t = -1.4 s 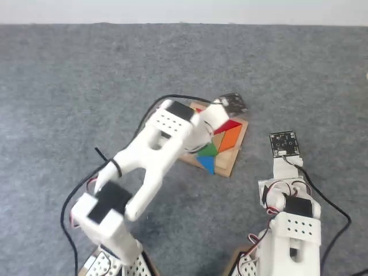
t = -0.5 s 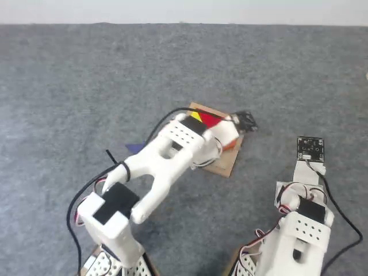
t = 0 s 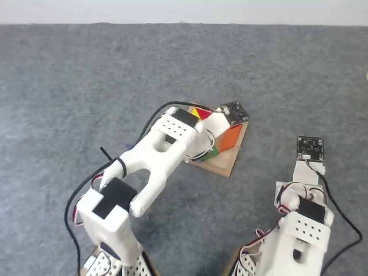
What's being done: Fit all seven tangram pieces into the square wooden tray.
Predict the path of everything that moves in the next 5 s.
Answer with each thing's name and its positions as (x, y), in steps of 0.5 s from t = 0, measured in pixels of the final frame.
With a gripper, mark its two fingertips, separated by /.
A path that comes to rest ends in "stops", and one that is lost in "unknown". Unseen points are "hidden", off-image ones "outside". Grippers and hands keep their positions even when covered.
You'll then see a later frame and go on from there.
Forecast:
left gripper: (186, 148)/(195, 155) (185, 148)/(195, 155) (185, 147)/(194, 154) (184, 147)/(194, 154) (183, 148)/(193, 154) (139, 137)/(158, 135) (77, 134)/(103, 123) (34, 146)/(60, 130) (15, 161)/(39, 143) (18, 161)/(44, 143) (18, 162)/(45, 143)
right gripper: (296, 187)/(290, 186) (294, 186)/(288, 186) (293, 186)/(287, 186) (292, 186)/(286, 186) (292, 186)/(286, 186) (285, 181)/(279, 181) (237, 167)/(231, 170) (177, 159)/(172, 164) (149, 162)/(144, 168) (153, 156)/(146, 163) (153, 156)/(146, 164)

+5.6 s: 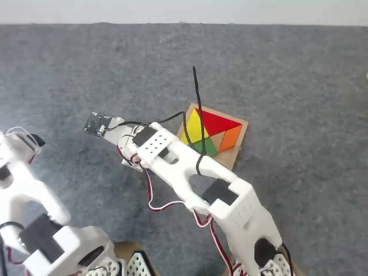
purple triangle piece: hidden (165, 177) (165, 177) (165, 177) hidden hidden hidden hidden (167, 189) (177, 199) (177, 199)
left gripper: (18, 162)/(45, 143) (19, 162)/(46, 143) (21, 161)/(48, 143) (28, 159)/(55, 143) stops
right gripper: (152, 156)/(147, 164) (163, 154)/(157, 161) (175, 155)/(169, 162) (172, 168)/(164, 175) (170, 173)/(162, 179) (167, 178)/(160, 184) (165, 177)/(158, 183) (163, 177)/(156, 183) (164, 178)/(157, 184) (177, 170)/(170, 174) (187, 191)/(178, 197)

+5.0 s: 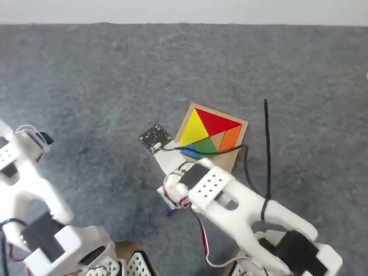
purple triangle piece: (177, 199) hidden (177, 199) (177, 199) (179, 200) (185, 175) (214, 160) (221, 159) stops
right gripper: (187, 191)/(178, 197) (184, 194)/(168, 195) (186, 196)/(170, 197) (185, 196)/(172, 197) (187, 195)/(174, 195) (192, 171)/(179, 170) (221, 158)/(210, 152) (227, 157)/(217, 150) (227, 156)/(217, 149) (224, 151)/(214, 145) (216, 151)/(207, 148)

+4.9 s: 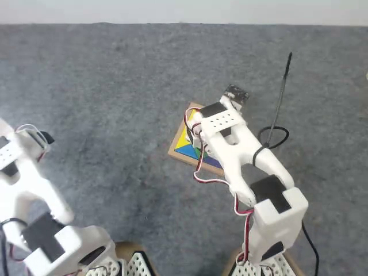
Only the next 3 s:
left gripper: (28, 158)/(55, 140) (35, 156)/(64, 140) (53, 157)/(83, 145) (78, 161)/(108, 153) (102, 164)/(134, 161) (108, 172)/(140, 171) (109, 177)/(141, 175)
right gripper: (216, 154)/(208, 150) (217, 143)/(206, 140) (232, 148)/(218, 145) (254, 163)/(238, 159) (277, 178)/(259, 172) (282, 181)/(262, 176) (280, 187)/(268, 184)

